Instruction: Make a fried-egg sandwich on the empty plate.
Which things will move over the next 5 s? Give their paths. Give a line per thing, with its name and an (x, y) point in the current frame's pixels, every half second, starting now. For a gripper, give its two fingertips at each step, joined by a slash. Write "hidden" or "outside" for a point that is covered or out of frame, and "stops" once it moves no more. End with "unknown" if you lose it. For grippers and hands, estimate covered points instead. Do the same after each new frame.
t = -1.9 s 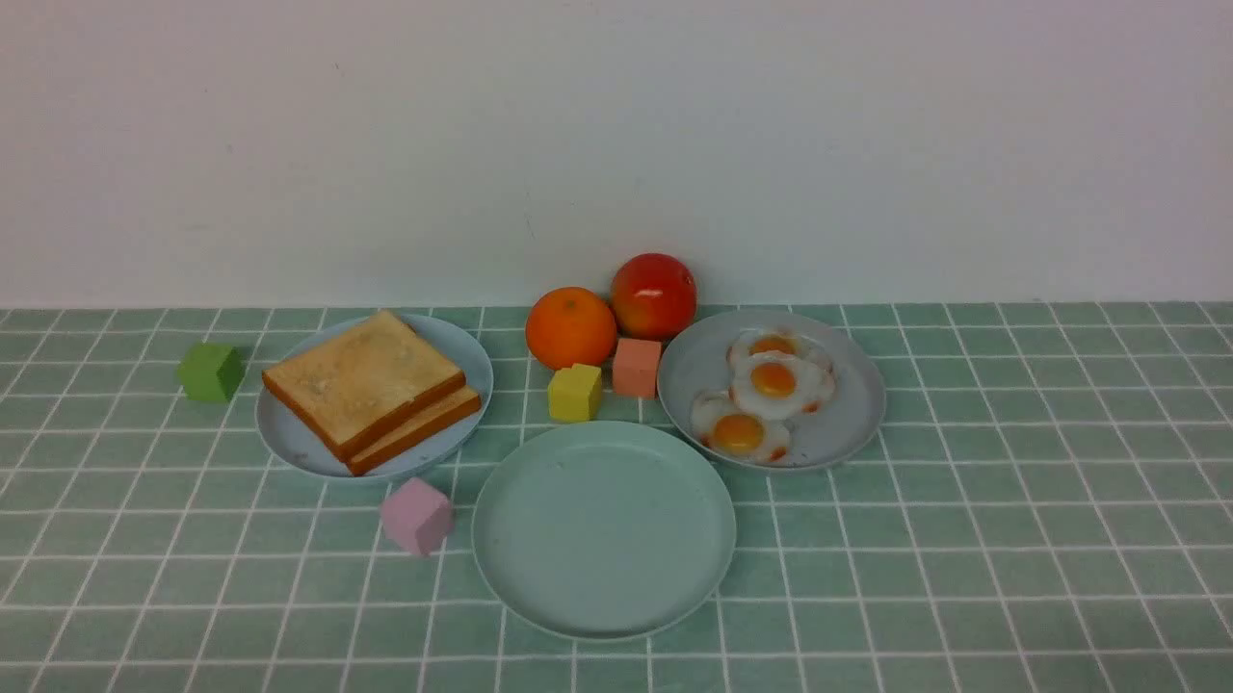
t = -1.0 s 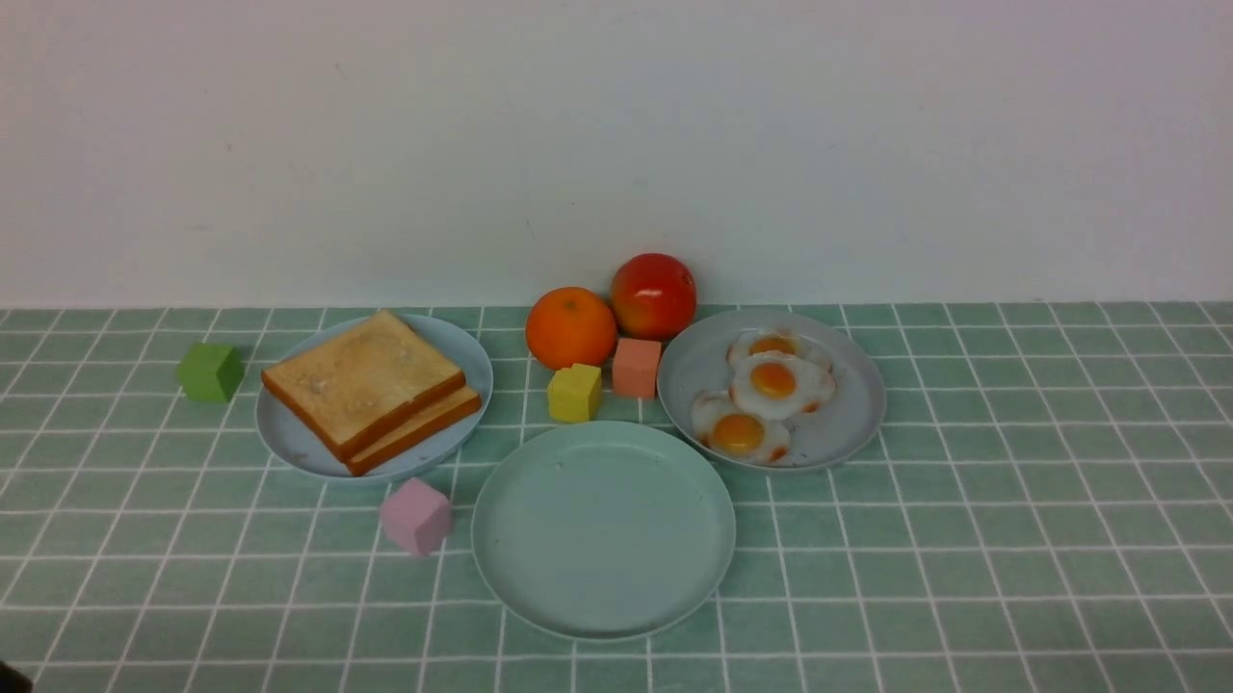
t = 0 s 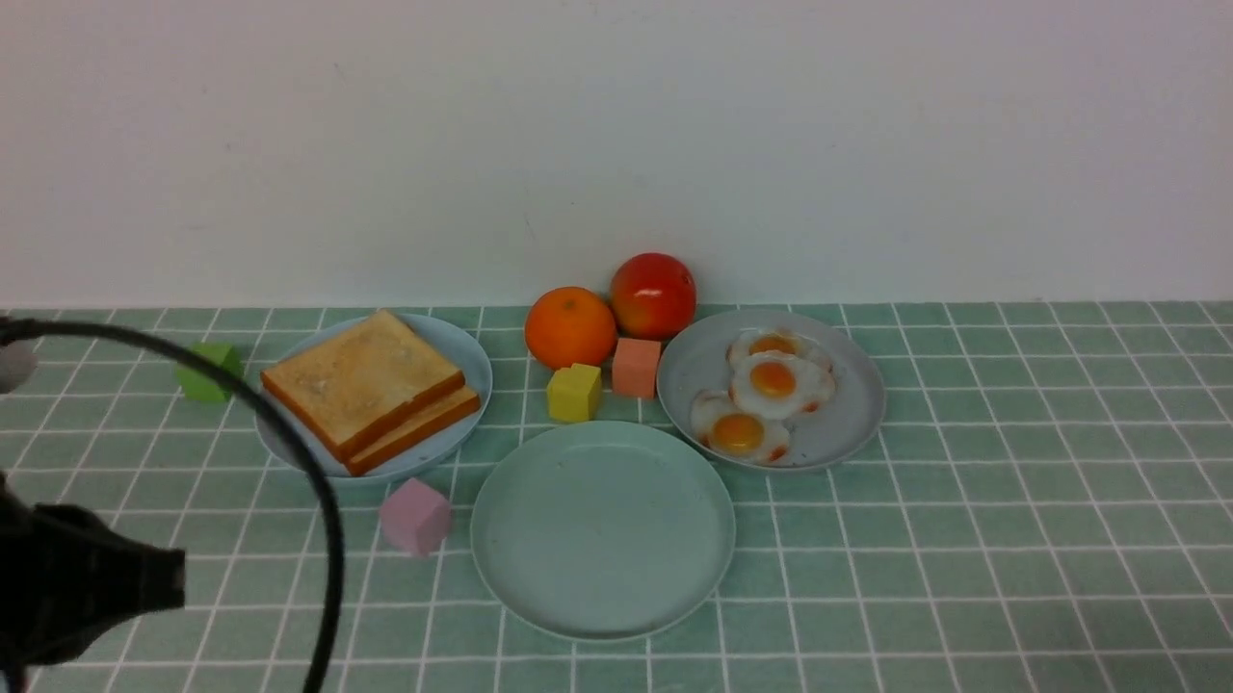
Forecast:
toast slice: (364, 381) (363, 382) (363, 382) (362, 383) (354, 342) (517, 435) (619, 514) (608, 527) stops
robot's left gripper: (154, 581)/(154, 581) (327, 520)/(327, 520) (384, 376)/(388, 379) (387, 391)/(422, 420) (396, 381)/(398, 383) (608, 457)/(611, 460) (650, 524)/(652, 527) (638, 524)/(653, 550) (640, 465)/(690, 511) (419, 328)/(419, 328) (281, 422)/(281, 422)
robot's right gripper: outside outside outside outside outside outside outside outside (1203, 494)/(1211, 489) (967, 392)/(981, 392) (838, 362)/(885, 387)

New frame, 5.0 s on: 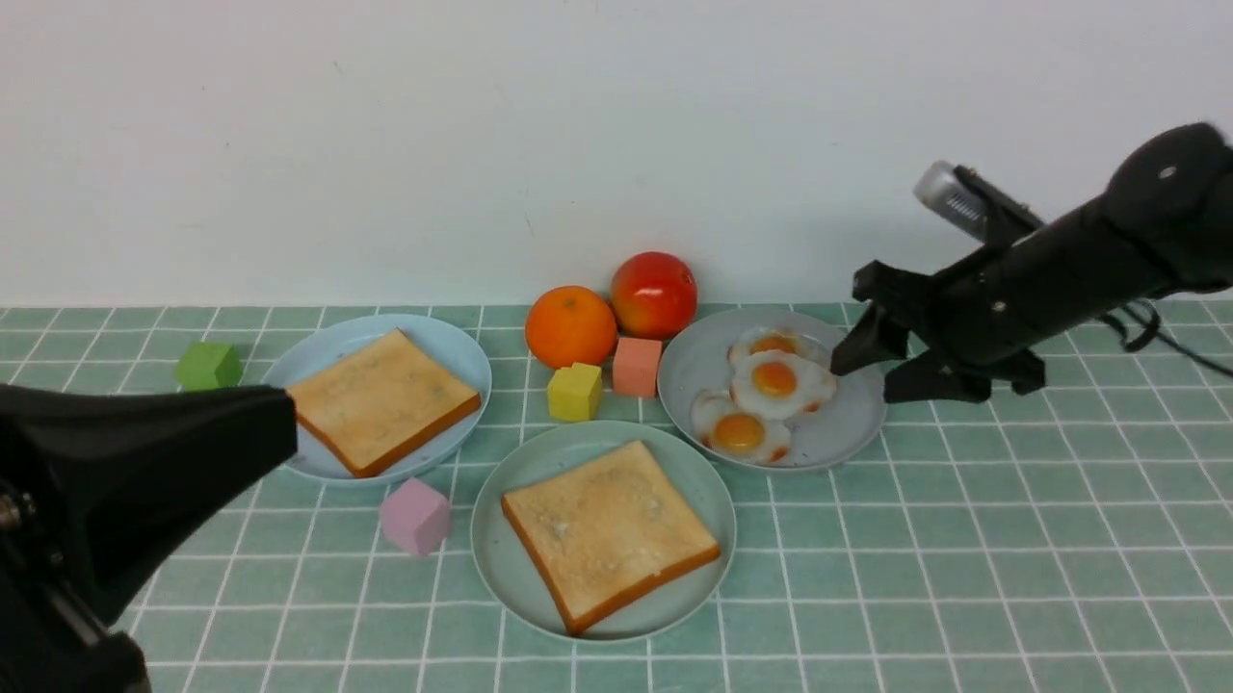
fried egg: (780, 383) (780, 383) (780, 383) (779, 383) (770, 383) (762, 382) (765, 327) (650, 465) (591, 514) (601, 526) (605, 529)
robot's left gripper: (281, 422)/(281, 422) (282, 373)/(282, 373) (282, 383)/(282, 383) (281, 391)/(281, 391) (281, 391)/(282, 391) (281, 395)/(281, 396) (271, 444)/(272, 445) (228, 480)/(230, 482) (226, 482)/(228, 484) (224, 484)/(228, 486) (332, 582)/(333, 582)
robot's right gripper: (838, 362)/(885, 387) (797, 363)/(840, 390) (799, 371)/(842, 396) (801, 363)/(844, 389) (795, 364)/(831, 388) (808, 375)/(815, 379) (821, 287)/(827, 291) (714, 398)/(721, 401) (631, 468)/(639, 472) (636, 472)/(667, 482) (787, 425)/(811, 421)

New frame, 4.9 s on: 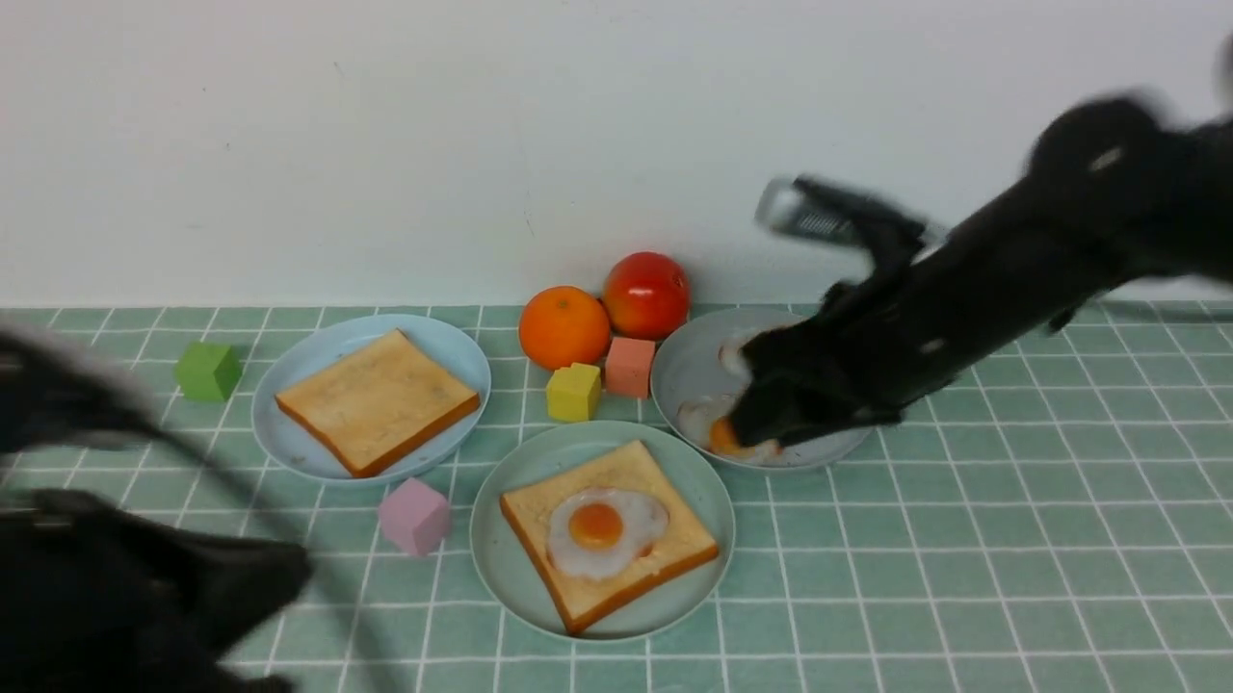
toast slice: (380, 402) (380, 402) (380, 402) (378, 402) (363, 382) (509, 432) (612, 511) (609, 524) stops
robot's left gripper: (289, 568)/(291, 569) (377, 464)/(377, 464) (363, 431)/(390, 446) (382, 439)/(413, 461) (391, 434)/(395, 437) (498, 432)/(502, 437) (603, 544)/(606, 550) (607, 560)/(611, 565) (594, 537)/(625, 588) (562, 369)/(594, 385) (164, 560)/(164, 560)
robot's right gripper: (737, 432)/(776, 431) (1077, 382)/(1080, 380) (1230, 375)/outside (1225, 388)/(1230, 383) (1221, 399)/(1228, 393) outside outside outside outside outside outside

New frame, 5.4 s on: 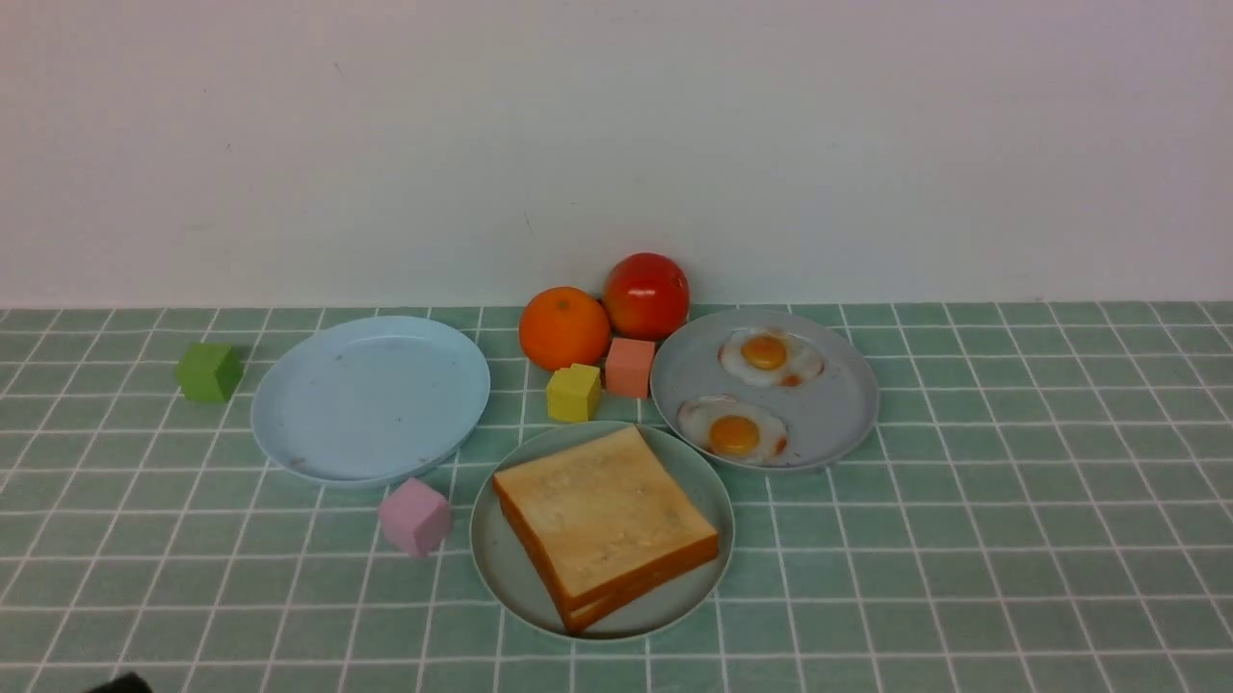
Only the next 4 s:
robot's left gripper: outside outside outside outside outside (70, 691)/(70, 691) outside stops

